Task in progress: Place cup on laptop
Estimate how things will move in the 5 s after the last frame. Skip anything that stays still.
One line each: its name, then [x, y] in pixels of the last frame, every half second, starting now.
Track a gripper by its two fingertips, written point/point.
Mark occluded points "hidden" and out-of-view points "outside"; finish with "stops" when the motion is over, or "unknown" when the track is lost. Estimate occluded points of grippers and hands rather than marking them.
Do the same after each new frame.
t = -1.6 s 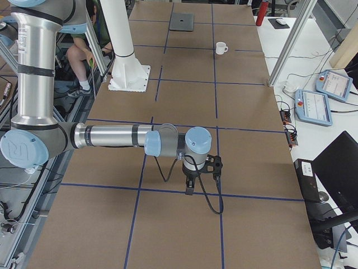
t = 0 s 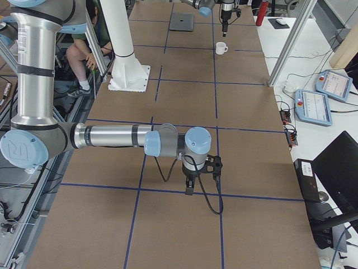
white mug: [221, 48] [221, 48] [221, 48] [221, 48] [221, 48] [220, 48] [223, 44] [222, 34] [215, 22] [201, 15] [186, 11]
robot's left gripper: [223, 33]/[223, 38] [229, 39]/[230, 45] [229, 43]/[229, 49] [226, 47]/[226, 52] [226, 48]/[225, 53] [225, 50]/[225, 54] [226, 50]/[226, 51] [232, 38]/[232, 39] [222, 25]/[223, 26] [206, 16]/[206, 17] [191, 14]/[191, 15]

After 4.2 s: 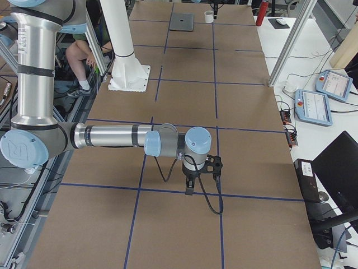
white mug: [209, 17] [193, 12] [184, 11] [182, 13] [181, 16] stops
robot's left gripper: [214, 20]/[214, 21] [198, 15]/[197, 16] [189, 14]/[189, 15] [187, 15]/[188, 16] [186, 19]/[186, 19] [185, 18]/[185, 21] [187, 17]/[187, 21] [193, 16]/[192, 20] [203, 2]/[202, 6] outside outside

